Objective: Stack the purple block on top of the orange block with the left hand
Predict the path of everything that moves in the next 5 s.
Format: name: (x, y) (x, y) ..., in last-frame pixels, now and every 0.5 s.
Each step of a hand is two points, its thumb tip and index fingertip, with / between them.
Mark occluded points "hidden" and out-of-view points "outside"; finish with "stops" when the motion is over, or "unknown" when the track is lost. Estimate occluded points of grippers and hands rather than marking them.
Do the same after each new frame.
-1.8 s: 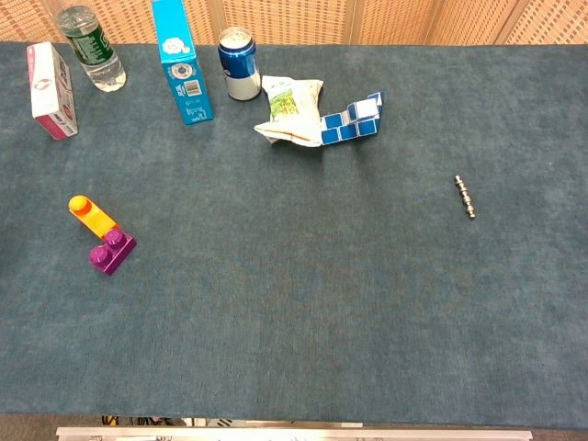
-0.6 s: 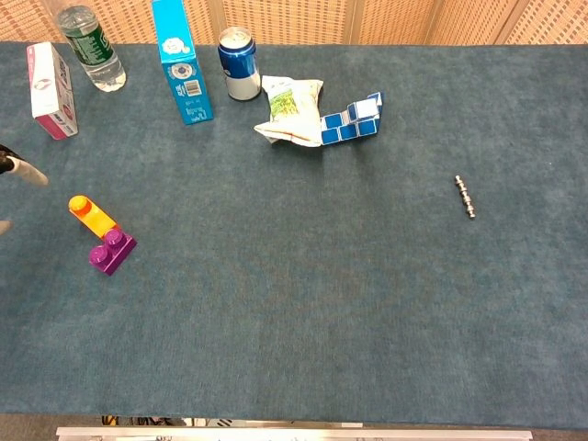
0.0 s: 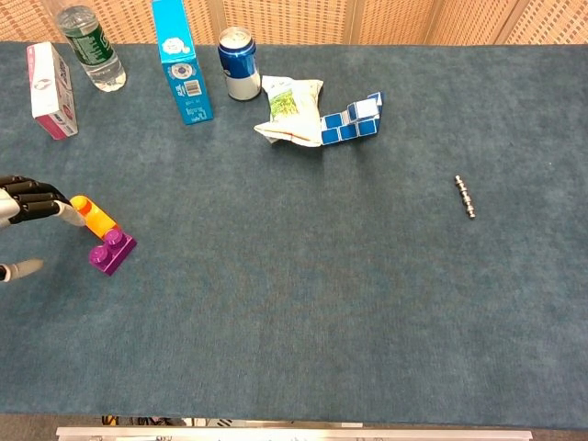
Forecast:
orange block: (95, 219) (95, 219) (95, 219) (93, 219) (94, 210) (105, 191) (130, 184) (165, 184) (185, 188) stops
left robot hand: (42, 264)/(84, 223) (51, 241)/(97, 197) (60, 227)/(107, 186) (72, 227)/(105, 199) (83, 217)/(100, 200) (94, 198)/(109, 178) (119, 191)/(133, 172) (154, 190)/(168, 171) (168, 189)/(191, 166) (145, 194)/(181, 163) (103, 218)/(142, 191)

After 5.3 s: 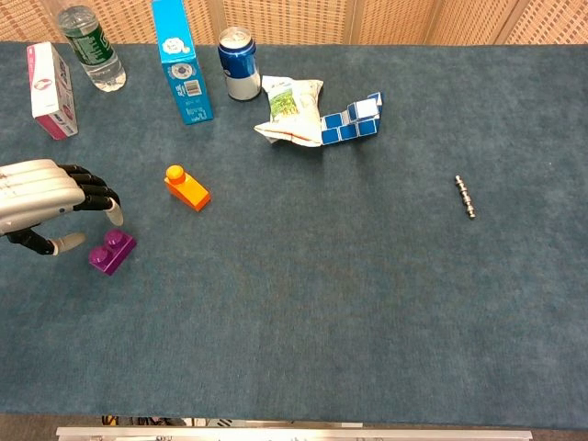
purple block: (112, 252) (112, 252) (110, 254) (109, 255) (108, 254) (81, 249) (73, 248) (73, 249) (74, 248) (83, 233) (109, 201)
left robot hand: (84, 237)/(120, 224) (83, 242)/(119, 230) (87, 239)/(123, 227) (81, 245)/(118, 233) (87, 260)/(125, 249) (56, 248)/(92, 236) (45, 254)/(78, 233) (55, 259)/(81, 238) (67, 260)/(86, 241) (78, 245)/(95, 226) (103, 213)/(121, 194)

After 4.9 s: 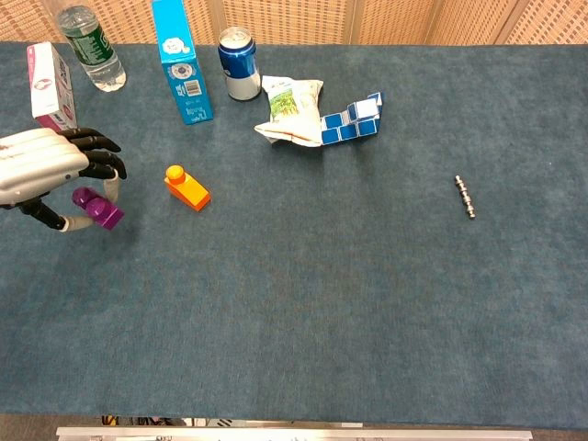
purple block: (98, 208) (137, 185) (168, 172) (179, 166) (182, 174) (183, 174) (183, 177) (183, 179) stops
left robot hand: (93, 220)/(111, 200) (132, 196)/(149, 180) (164, 182)/(179, 165) (175, 175)/(189, 160) (179, 185)/(192, 168) (180, 184)/(193, 167) (180, 187)/(193, 171) (181, 189)/(193, 173) (181, 189)/(193, 172) (180, 189)/(201, 170) (177, 186)/(208, 156)

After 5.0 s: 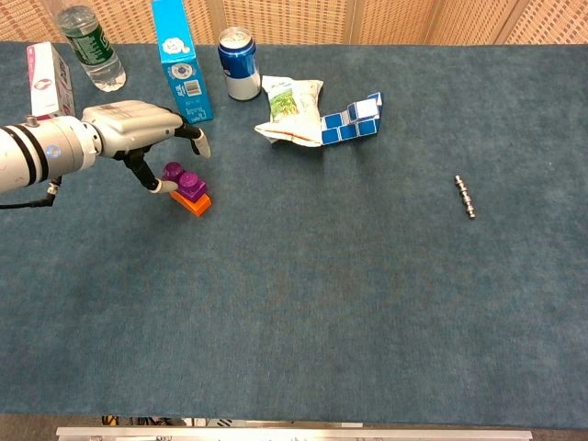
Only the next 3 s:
left robot hand: (177, 186)/(208, 156) (167, 187)/(186, 170) (169, 186)/(179, 172) (174, 187)/(185, 173) (170, 175)/(208, 123) (80, 136)/(100, 77) outside

